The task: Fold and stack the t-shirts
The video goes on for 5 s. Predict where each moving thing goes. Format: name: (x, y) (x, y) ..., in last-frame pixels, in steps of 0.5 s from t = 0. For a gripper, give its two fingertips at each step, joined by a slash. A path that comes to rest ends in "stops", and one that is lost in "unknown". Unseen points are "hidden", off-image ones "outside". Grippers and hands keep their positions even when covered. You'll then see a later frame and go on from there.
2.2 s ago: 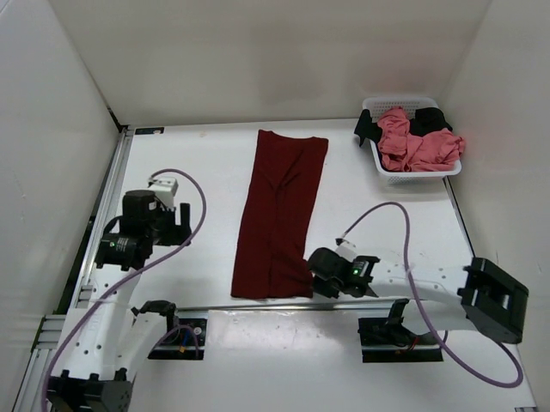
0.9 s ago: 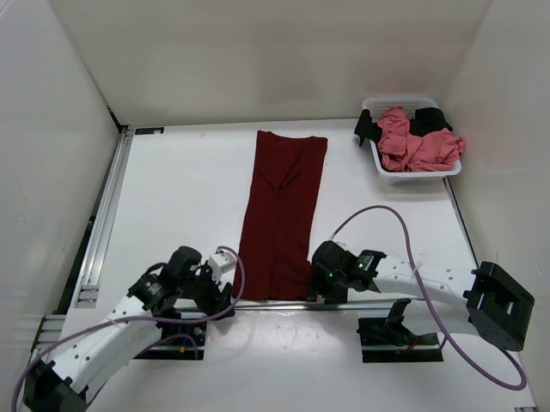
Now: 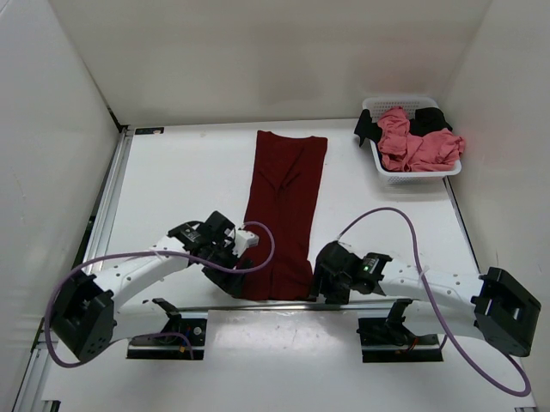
dark red t-shirt: (278, 216) (278, 216) (278, 216) (278, 219) (278, 221) (277, 222) (277, 221) (279, 201) (282, 190) stops
robot's left gripper: (225, 283)/(240, 295) (232, 287)/(242, 296) (238, 291)/(238, 291) (234, 293)/(234, 293) (231, 296)/(231, 296) (229, 297)/(229, 297) (229, 295)/(229, 295) (233, 246)/(233, 246) (242, 193)/(242, 193) (248, 184)/(248, 184) (235, 168)/(257, 176)
robot's right gripper: (308, 296)/(325, 300) (307, 296)/(323, 301) (308, 303)/(323, 307) (296, 288)/(310, 289) (297, 293)/(311, 293) (293, 298)/(305, 298) (302, 300)/(302, 300) (294, 246)/(294, 246) (310, 207)/(310, 207) (313, 201)/(313, 201) (311, 178)/(324, 183)

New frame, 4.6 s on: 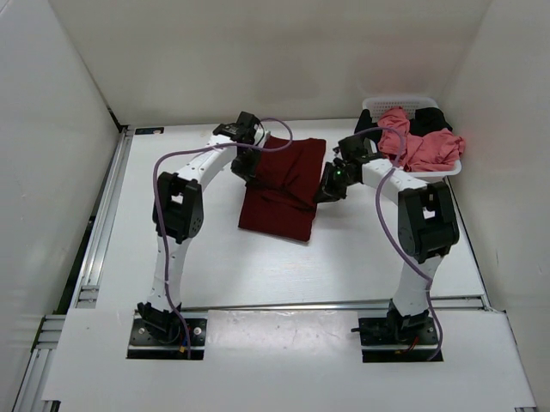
dark red t-shirt: (283, 187) (283, 187) (283, 187) (283, 187) (283, 187) (283, 187) (283, 187) (283, 187) (283, 187) (278, 205) (278, 213)
robot's left gripper: (249, 181)/(249, 181) (230, 162)/(253, 170) (176, 178)/(203, 180) (180, 193)/(205, 195) (176, 197)/(201, 198) (184, 193)/(209, 195) (226, 176)/(247, 182) (228, 218)/(247, 219) (241, 220)/(248, 220) (241, 241)/(241, 241) (223, 257)/(239, 262)
robot's right gripper: (313, 199)/(316, 201) (316, 172)/(326, 174) (280, 205)/(280, 205) (281, 204)/(281, 204) (283, 188)/(283, 188) (294, 183)/(302, 183) (324, 211)/(324, 211) (305, 227)/(316, 230) (296, 233)/(303, 236) (305, 249)/(305, 249) (312, 269)/(323, 272)

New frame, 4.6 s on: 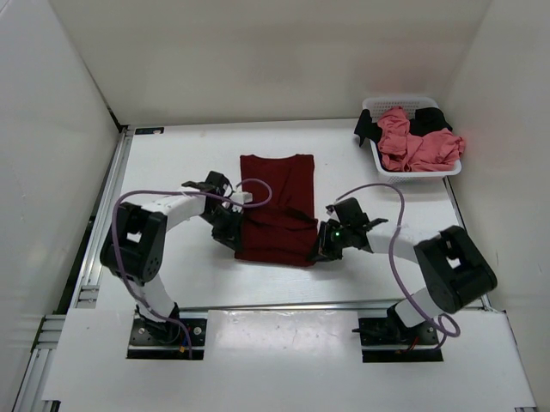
robot's left gripper: (240, 250)/(240, 250) (220, 246)/(237, 252) (226, 225)/(243, 232) (233, 228)/(249, 235) (233, 231)/(249, 238) (230, 230)/(247, 237) (219, 225)/(237, 231) (217, 225)/(235, 231) (197, 224)/(216, 225) stops
robot's right gripper: (307, 259)/(307, 259) (317, 260)/(328, 261) (323, 239)/(323, 239) (311, 234)/(311, 234) (305, 217)/(305, 217) (295, 204)/(305, 201) (294, 221)/(301, 212) (294, 238)/(299, 227) (291, 230)/(295, 220) (297, 235)/(300, 227) (300, 230)/(301, 228)

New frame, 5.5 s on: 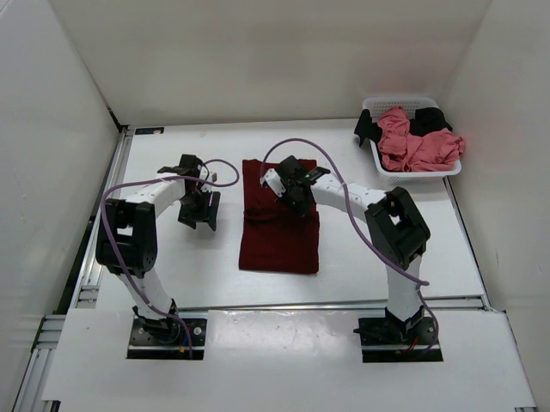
robot's left gripper: (196, 227)/(215, 229) (198, 229)/(217, 230) (222, 215)/(240, 219) (232, 255)/(248, 262) (238, 262)/(246, 266) (243, 264)/(243, 264) (237, 269)/(237, 269) (230, 254)/(231, 254) (241, 206)/(241, 206) (238, 194)/(238, 194) (228, 180)/(248, 185)
robot's right gripper: (300, 212)/(300, 212) (299, 208)/(303, 203) (321, 194)/(332, 195) (304, 256)/(314, 259) (305, 264)/(315, 267) (309, 268)/(313, 269) (310, 272)/(310, 272) (307, 268)/(307, 268) (314, 233)/(314, 233) (311, 209)/(311, 209) (313, 186)/(317, 190)

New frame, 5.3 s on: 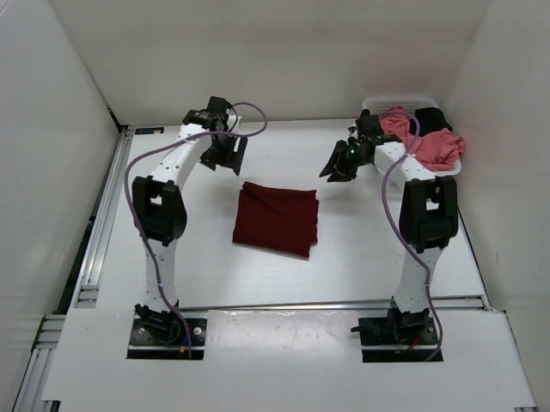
dark red t-shirt: (276, 220) (276, 220) (276, 219) (276, 219) (276, 219) (250, 204) (191, 170) (172, 156) (164, 149) stops
robot's left gripper: (217, 170)/(239, 174) (252, 185)/(262, 188) (240, 182)/(259, 187) (229, 195)/(252, 200) (238, 223)/(250, 225) (227, 207)/(228, 207) (164, 176)/(164, 176) (136, 161)/(137, 161) (119, 158)/(141, 153) (113, 148)/(140, 143) (126, 170)/(161, 167)
robot's right gripper: (320, 176)/(326, 180) (299, 198)/(299, 198) (303, 188)/(304, 189) (309, 175)/(320, 179) (330, 193)/(341, 196) (337, 193)/(349, 196) (334, 195)/(346, 199) (333, 198)/(346, 201) (333, 199)/(346, 202) (338, 186)/(353, 189) (350, 216)/(369, 221)

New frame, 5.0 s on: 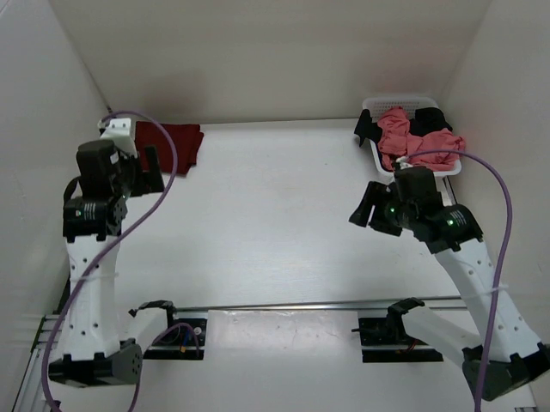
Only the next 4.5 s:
pink t-shirt: (416, 146) (416, 146) (416, 146) (416, 146) (416, 146) (416, 146) (378, 127) (275, 179) (239, 202) (241, 215)
robot's left gripper: (123, 176)/(158, 173) (79, 195)/(120, 184) (170, 209)/(198, 218) (134, 197)/(168, 196) (129, 192)/(160, 186) (119, 180)/(151, 174) (121, 193)/(154, 188) (120, 179)/(153, 175) (122, 180)/(154, 175) (124, 198)/(155, 192)
robot's right gripper: (351, 218)/(370, 223) (355, 227)/(377, 234) (357, 205)/(384, 212) (421, 127)/(442, 142) (405, 146)/(418, 154) (414, 147)/(414, 147) (392, 29)/(392, 29) (273, 52)/(273, 52) (300, 62)/(320, 68) (251, 188)/(276, 190)

